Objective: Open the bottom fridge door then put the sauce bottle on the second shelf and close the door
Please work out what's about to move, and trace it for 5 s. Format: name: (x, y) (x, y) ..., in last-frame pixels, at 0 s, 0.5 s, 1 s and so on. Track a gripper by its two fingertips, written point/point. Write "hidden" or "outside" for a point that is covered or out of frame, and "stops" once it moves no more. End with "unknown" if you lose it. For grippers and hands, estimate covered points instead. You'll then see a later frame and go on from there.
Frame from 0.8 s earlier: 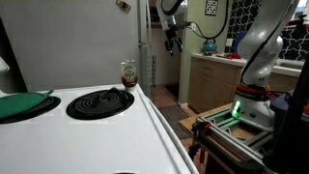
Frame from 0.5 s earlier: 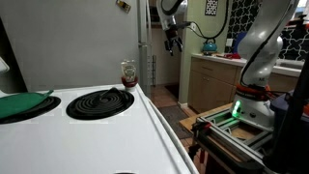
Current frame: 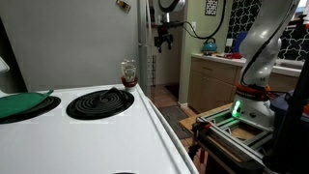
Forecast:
bottom fridge door: (145, 86) (145, 86) (145, 86) (145, 86) (145, 86) (145, 86) (146, 86) (150, 86) (156, 86) (159, 85) (161, 85)
gripper: (170, 49)/(161, 52) (164, 49)/(154, 52) (162, 50)/(153, 53) (161, 50)/(151, 53) (161, 50)/(151, 54) (161, 50)/(152, 54) (162, 51)/(152, 54) (173, 50)/(163, 54) (188, 47)/(179, 53) (188, 46)/(179, 50) (178, 42)/(169, 45)

